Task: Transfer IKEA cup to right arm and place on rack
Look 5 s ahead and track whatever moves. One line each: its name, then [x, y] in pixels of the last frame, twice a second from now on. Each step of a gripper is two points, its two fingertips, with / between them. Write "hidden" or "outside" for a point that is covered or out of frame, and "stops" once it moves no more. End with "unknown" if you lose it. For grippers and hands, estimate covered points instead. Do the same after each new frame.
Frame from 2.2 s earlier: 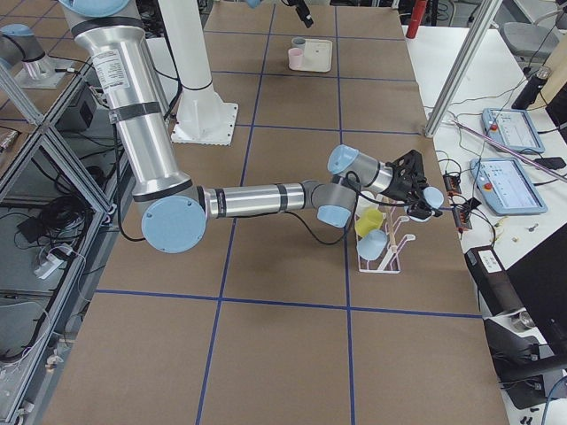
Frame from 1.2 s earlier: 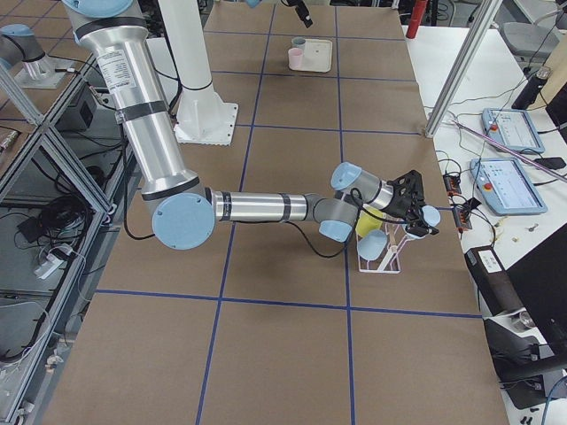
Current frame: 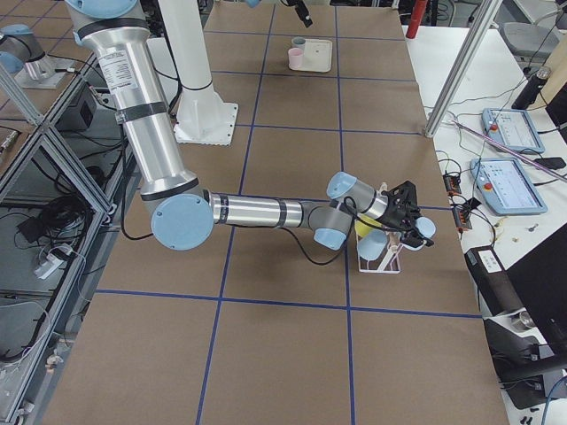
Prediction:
light blue cup: [419, 234] [416, 238] [410, 242] [406, 243] stops
robot's left gripper: [307, 27]/[309, 25] [307, 27]/[309, 25] [307, 27]/[309, 25] [306, 28]/[308, 28] [297, 30]/[295, 34] [295, 28]/[291, 35] [302, 27]/[297, 36] [304, 31]/[300, 40] [303, 34]/[298, 42] [301, 39]/[297, 44] [300, 39]/[300, 40]
robot's right gripper: [429, 226]/[431, 244] [429, 229]/[431, 246] [427, 222]/[429, 246] [433, 209]/[438, 235] [438, 189]/[445, 220] [426, 150]/[428, 182] [413, 117]/[410, 151] [410, 111]/[407, 144] stops

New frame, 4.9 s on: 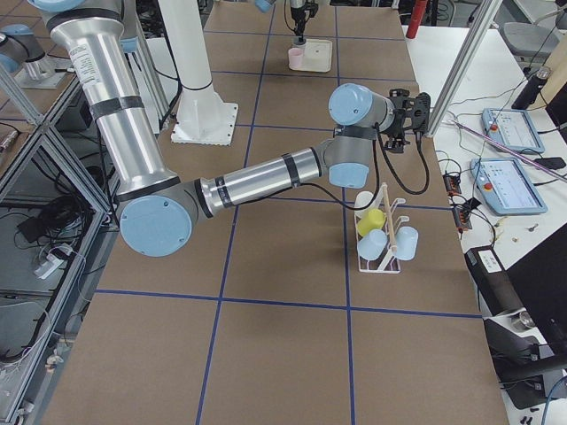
grey cup: [299, 45] [318, 30] [340, 21] [356, 16] [361, 18] [358, 15] [354, 11] [349, 13] [342, 23] [336, 34] [333, 39]
robot's left gripper: [299, 41]/[299, 41] [316, 22]/[315, 22] [337, 10]/[337, 11] [351, 14]/[351, 14] [353, 19]/[354, 19] [348, 25]/[349, 24] [343, 16]/[343, 15] [340, 16]/[341, 15] [335, 26]/[335, 25] [327, 41]/[327, 40] [323, 47]/[324, 46]
robot's right gripper: [410, 109]/[407, 142] [409, 108]/[406, 140] [401, 104]/[399, 136] [392, 94]/[389, 125] [382, 80]/[377, 108] [366, 63]/[360, 90] [358, 46]/[350, 72] [350, 35]/[344, 60] [347, 31]/[341, 56] [344, 34]/[339, 59] [342, 35]/[337, 60]

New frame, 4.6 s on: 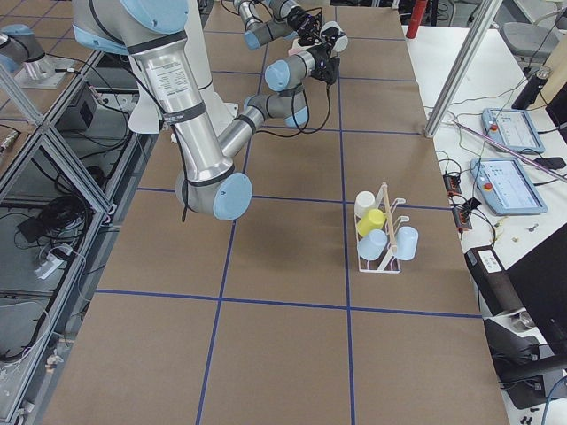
grey cup: [334, 37] [332, 40] [331, 43] [330, 46] [330, 47] [331, 47] [335, 45] [341, 44] [366, 72] [391, 100] [409, 142]
robot's left gripper: [325, 43]/[325, 42] [323, 47]/[324, 47] [321, 51]/[321, 50] [319, 52]/[320, 51] [319, 54]/[320, 53] [319, 54]/[320, 52] [312, 58]/[324, 44] [309, 58]/[325, 37] [307, 48]/[321, 26] [310, 41]/[322, 21] [315, 39]/[324, 28]
robot's right gripper: [343, 34]/[338, 59] [341, 35]/[336, 60] [340, 35]/[335, 60] [339, 35]/[334, 60] [338, 35]/[333, 60] [338, 35]/[334, 57] [339, 36]/[335, 54] [349, 34]/[345, 53] [376, 45]/[372, 66] [398, 86]/[395, 108] [419, 138]/[420, 157]

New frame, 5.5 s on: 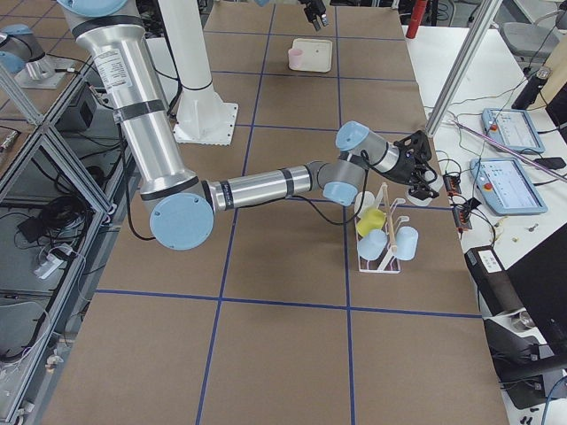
grey cup: [424, 189] [419, 196] [415, 203] [410, 209] [408, 210] [406, 210] [404, 214] [403, 220] [402, 227] stops
robot's right gripper: [432, 177]/[436, 194] [427, 190]/[432, 207] [419, 197]/[423, 213] [415, 201]/[419, 217] [412, 200]/[416, 216] [409, 200]/[414, 216] [410, 205]/[415, 221] [413, 209]/[417, 226] [412, 206]/[417, 227] [415, 195]/[421, 218] [412, 169]/[420, 195]

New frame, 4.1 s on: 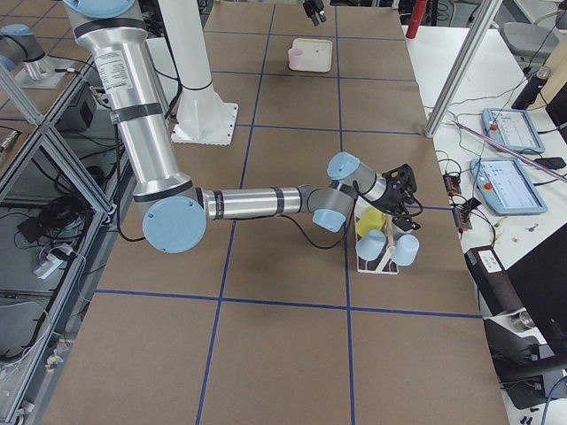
pink cup: [295, 58] [295, 58] [295, 58] [295, 58] [295, 58] [295, 58] [295, 58] [295, 58] [295, 58] [295, 57] [306, 47]
robot's left gripper: [316, 25]/[323, 22] [316, 26]/[322, 23] [313, 22]/[317, 25] [308, 23]/[307, 32] [300, 31]/[297, 40] [298, 37]/[295, 46] [299, 41]/[296, 50] [298, 42]/[295, 51] [294, 46]/[291, 54] [293, 50]/[291, 54] [293, 48]/[293, 48]
robot's right gripper: [412, 205]/[417, 227] [415, 192]/[422, 216] [411, 165]/[419, 191] [395, 122]/[398, 150] [384, 91]/[382, 120] [371, 80]/[369, 108] [369, 76]/[366, 104] stops

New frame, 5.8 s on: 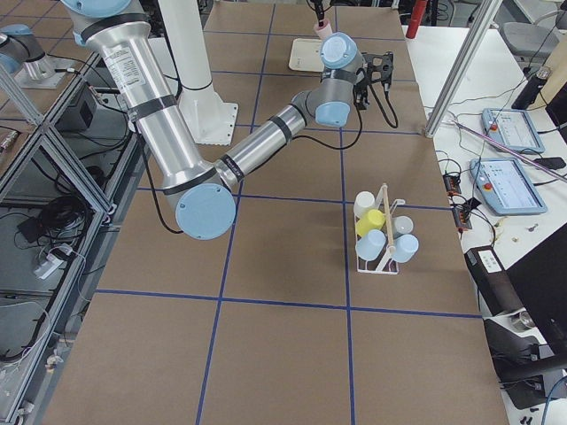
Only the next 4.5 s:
pink cup: [323, 30] [334, 29] [345, 29] [339, 20] [329, 22] [325, 26] [323, 29] [322, 32] stops
robot's left gripper: [324, 25]/[325, 25] [336, 37]/[336, 37] [340, 35]/[340, 35] [330, 25]/[331, 24] [320, 32]/[321, 31] [317, 33]/[318, 32] [312, 36]/[313, 36] [310, 38]/[310, 37] stops
robot's right gripper: [369, 74]/[367, 102] [370, 68]/[366, 96] [365, 56]/[359, 84] [355, 42]/[350, 69] [343, 29]/[338, 56] [337, 26]/[332, 52] [334, 25]/[329, 51] [332, 26]/[326, 52] [328, 26]/[323, 52] [326, 27]/[321, 52]

